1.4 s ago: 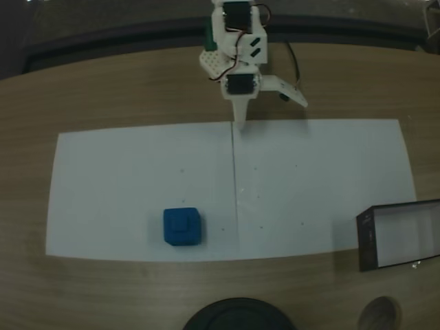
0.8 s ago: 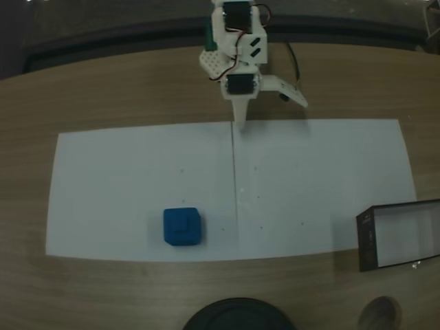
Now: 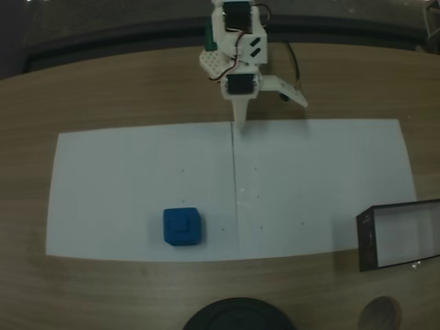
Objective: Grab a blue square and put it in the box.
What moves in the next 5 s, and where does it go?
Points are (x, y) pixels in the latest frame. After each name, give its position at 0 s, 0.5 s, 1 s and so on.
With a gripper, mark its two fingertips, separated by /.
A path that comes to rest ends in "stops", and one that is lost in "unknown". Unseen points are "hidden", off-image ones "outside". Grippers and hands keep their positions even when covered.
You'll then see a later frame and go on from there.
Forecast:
blue block: (182, 226) (182, 226) (182, 226) (182, 226) (182, 226) (204, 223) (240, 218) (276, 213) (371, 187) (413, 205) (420, 220)
white robot gripper: (240, 129)/(240, 126) (238, 139)/(238, 135) (224, 130)/(226, 127) (207, 168)/(208, 163) (193, 227)/(196, 205) (211, 240)/(213, 212) (250, 232)/(247, 208) (288, 224)/(281, 204) (387, 188)/(364, 173) (428, 205)/(401, 188) (435, 220)/(410, 203)

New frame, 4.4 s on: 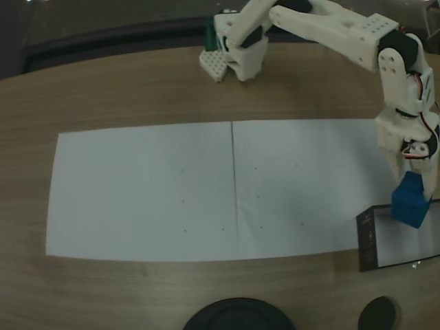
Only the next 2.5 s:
blue block: (411, 201) (419, 221) (423, 212) (416, 219) (409, 225) (401, 232)
white robot gripper: (427, 201)/(399, 184) (434, 222)/(409, 205) (439, 213)/(412, 195) (375, 158)/(357, 146) (311, 104)/(301, 96) (247, 49)/(245, 46)

